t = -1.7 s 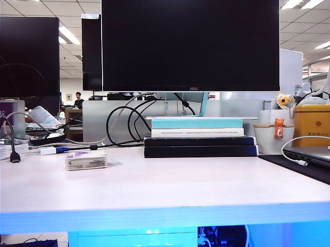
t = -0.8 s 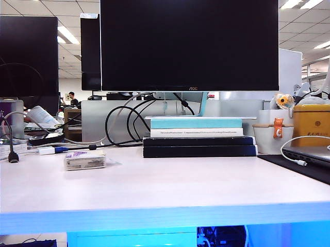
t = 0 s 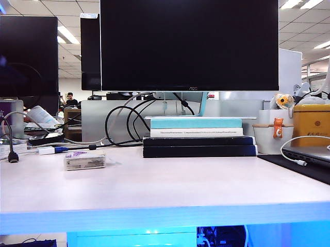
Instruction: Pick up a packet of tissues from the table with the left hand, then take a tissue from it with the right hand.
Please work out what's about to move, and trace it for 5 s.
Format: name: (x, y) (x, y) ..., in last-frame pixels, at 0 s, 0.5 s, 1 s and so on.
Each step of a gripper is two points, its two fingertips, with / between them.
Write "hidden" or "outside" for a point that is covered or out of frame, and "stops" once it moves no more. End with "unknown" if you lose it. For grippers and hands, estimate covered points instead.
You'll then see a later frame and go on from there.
white and purple tissue packet: (85, 161) (85, 161) (85, 161) (85, 161) (85, 161) (85, 161) (90, 159) (105, 146) (146, 104) (198, 85) (230, 75)
folded beige tissue: (87, 155) (87, 155) (87, 155) (87, 155) (87, 155) (87, 155) (92, 153) (107, 140) (147, 96) (200, 74) (232, 62)
robot's left gripper: (23, 78)/(23, 78) (45, 117)/(45, 117) (50, 130)/(50, 130) (53, 132)/(56, 134) (65, 152)/(69, 162) (72, 161)/(79, 171) (85, 165)/(87, 169) (99, 147)/(101, 150) (140, 113)/(141, 114) (202, 90)/(203, 89) (221, 75)/(224, 73)
robot's right gripper: outside outside outside outside outside outside outside (306, 108)/(306, 108) (266, 59)/(270, 71) (263, 29)/(263, 43) (262, 38)/(262, 53)

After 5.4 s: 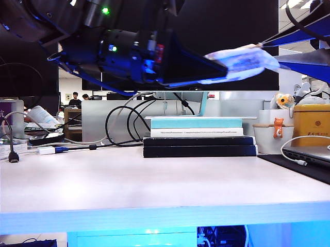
white and purple tissue packet: (235, 65) (243, 68) (238, 73) (191, 98) (155, 119) (138, 136) (121, 161) stops
folded beige tissue: (235, 52) (245, 56) (252, 61) (256, 90) (253, 118) (240, 145) (239, 167) stops
robot's left gripper: (224, 74)/(228, 71) (236, 78)/(241, 76) (235, 75)/(240, 73) (188, 100)/(191, 99) (143, 120)/(147, 120) (131, 140)/(135, 141) (120, 140)/(142, 143) (93, 92)/(120, 95) (13, 49)/(46, 49) outside outside
robot's right gripper: (262, 45)/(263, 59) (260, 44)/(261, 59) (256, 53)/(256, 54) (264, 65)/(264, 66) (263, 124)/(264, 124) (243, 131)/(243, 132) (235, 124)/(254, 144) (260, 81)/(280, 101) outside outside outside

